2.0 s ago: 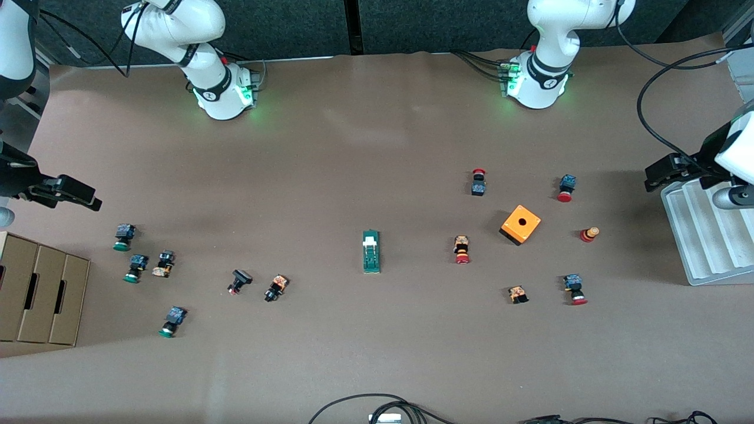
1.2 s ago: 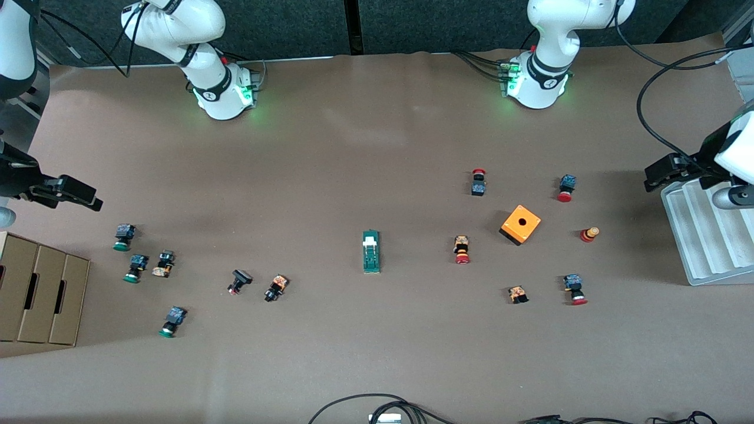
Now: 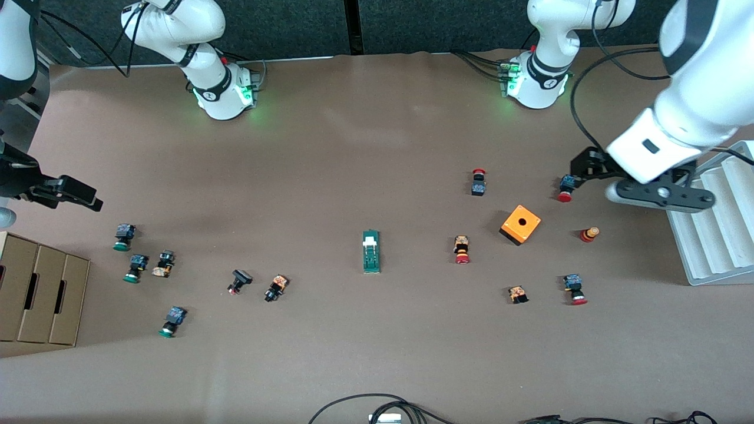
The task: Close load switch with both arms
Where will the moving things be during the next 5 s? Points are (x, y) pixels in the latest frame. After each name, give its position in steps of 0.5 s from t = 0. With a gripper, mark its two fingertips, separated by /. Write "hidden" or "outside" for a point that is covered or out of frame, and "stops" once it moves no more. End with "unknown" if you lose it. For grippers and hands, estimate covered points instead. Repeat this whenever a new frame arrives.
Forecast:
robot's left gripper: (578, 184)/(628, 191) (533, 186)/(584, 186) (461, 190)/(511, 187) (399, 196)/(441, 186) (365, 210)/(403, 200) (352, 226)/(387, 219) (342, 235)/(376, 231) (342, 241)/(375, 240) (348, 246)/(379, 245) stops

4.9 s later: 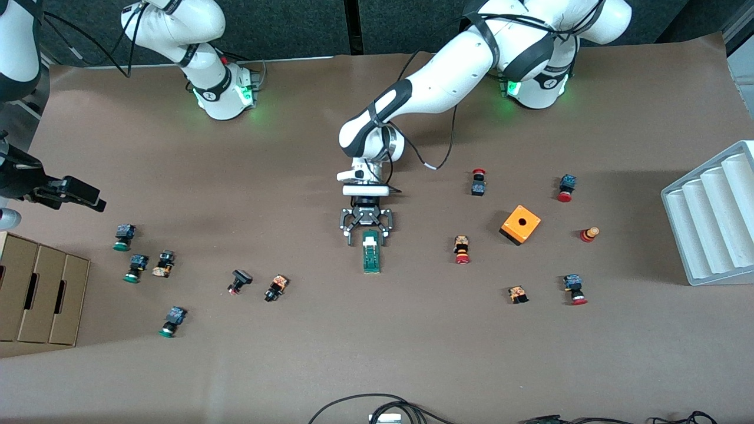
robot's right gripper: (62, 205)/(102, 208) (62, 205)/(102, 208) (70, 208)/(110, 210) (145, 217)/(183, 222) (253, 227)/(281, 246) (335, 238)/(350, 267) (364, 234)/(372, 259) (367, 234)/(373, 252) (372, 233)/(378, 249) stops

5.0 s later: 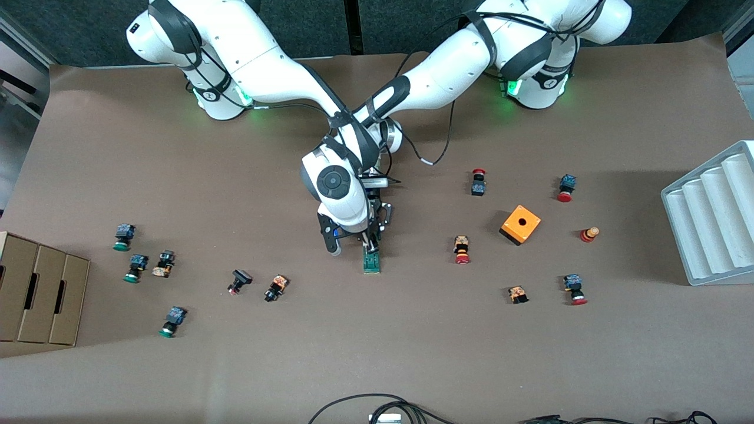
white lever of the green load switch: hidden hidden (370, 250) (370, 254) (370, 257) (371, 261) (371, 264) stops
robot's right gripper: (371, 236)/(375, 246) (371, 236)/(375, 246) (368, 242)/(371, 251) (367, 245)/(369, 252) (364, 250)/(366, 258) (366, 256)/(368, 263) (367, 260)/(369, 268) (367, 265)/(369, 272) (368, 268)/(370, 275) (368, 264)/(371, 275) (328, 246)/(341, 278)

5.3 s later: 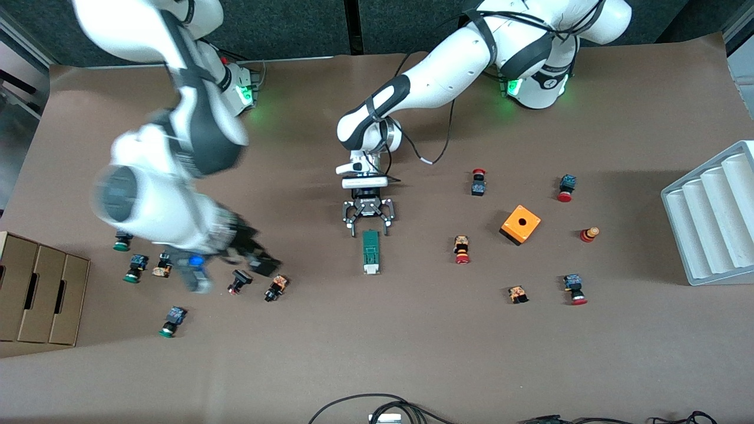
robot's left gripper: (355, 240)/(385, 238) (350, 234)/(381, 229) (349, 222)/(380, 216) (342, 200)/(375, 193) (340, 180)/(377, 174) (355, 170)/(396, 166) (387, 157)/(435, 157) (469, 171)/(523, 176) (575, 205)/(626, 205) (615, 220)/(661, 213) (602, 229)/(645, 223)
robot's right gripper: (256, 235)/(277, 264) (133, 194)/(163, 206) (65, 189)/(106, 187) (52, 191)/(96, 189) (48, 197)/(93, 196) (45, 201)/(91, 200) stops

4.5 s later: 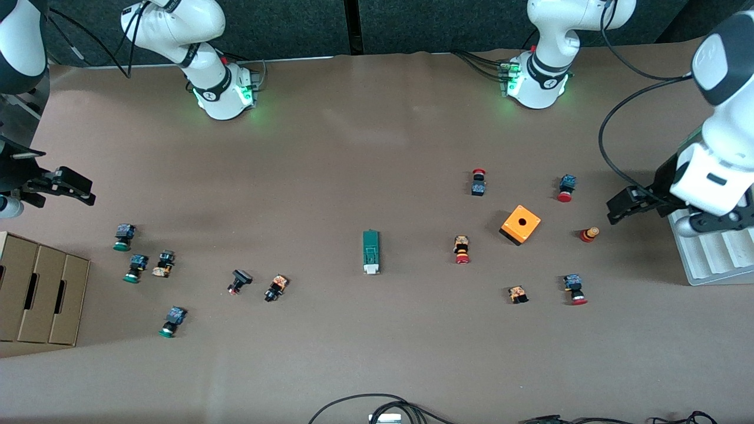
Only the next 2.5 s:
robot's left gripper: (613, 221)/(658, 214) (601, 229)/(644, 223) (598, 234)/(640, 229) (616, 234)/(660, 228) (629, 221)/(676, 214) (639, 221)/(686, 213)

